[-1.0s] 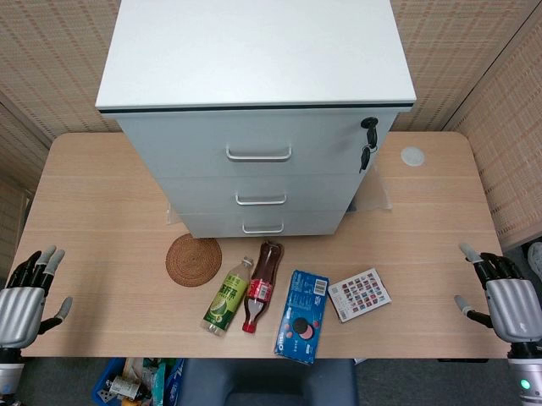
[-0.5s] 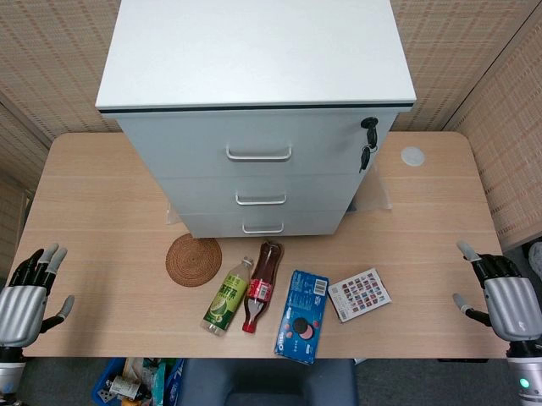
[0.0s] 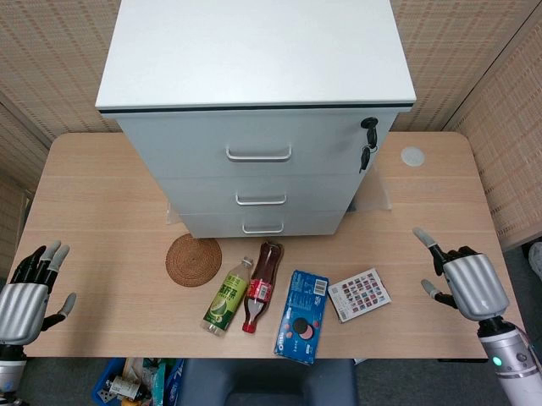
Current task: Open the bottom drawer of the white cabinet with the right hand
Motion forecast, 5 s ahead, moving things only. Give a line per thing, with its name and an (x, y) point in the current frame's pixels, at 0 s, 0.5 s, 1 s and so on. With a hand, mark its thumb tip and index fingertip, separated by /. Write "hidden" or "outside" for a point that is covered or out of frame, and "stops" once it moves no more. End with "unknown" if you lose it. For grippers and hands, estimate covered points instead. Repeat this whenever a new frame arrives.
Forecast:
white cabinet drawer with handle: (262, 190) (262, 190) (262, 190) (262, 190) (262, 190) (262, 191) (262, 197) (263, 206) (263, 214) (263, 223) (263, 232)
left robot hand: (75, 294)/(68, 247) (77, 293)/(72, 245) (78, 293)/(74, 245) (79, 293)/(75, 245) (78, 294)/(73, 246) (76, 295)/(72, 247) (77, 295)/(73, 248) (81, 296)/(78, 249) stops
right robot hand: (423, 282)/(415, 229) (369, 271)/(348, 233) (331, 262)/(308, 229) (312, 261)/(288, 228) (304, 261)/(279, 227) (300, 260)/(276, 229) (300, 269)/(275, 238) (303, 279)/(275, 249) (305, 288)/(276, 259) (305, 298)/(276, 268) (305, 310)/(275, 279)

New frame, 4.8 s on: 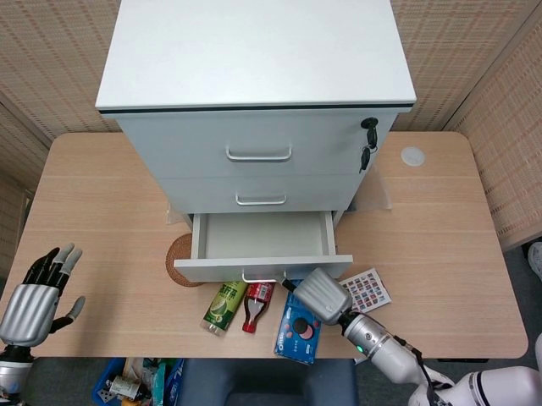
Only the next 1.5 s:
white cabinet drawer with handle: (263, 229) (263, 237) stops
right robot hand: (305, 305)/(275, 276) (305, 316)/(274, 285) (319, 313)/(286, 276) (394, 289)/(375, 245)

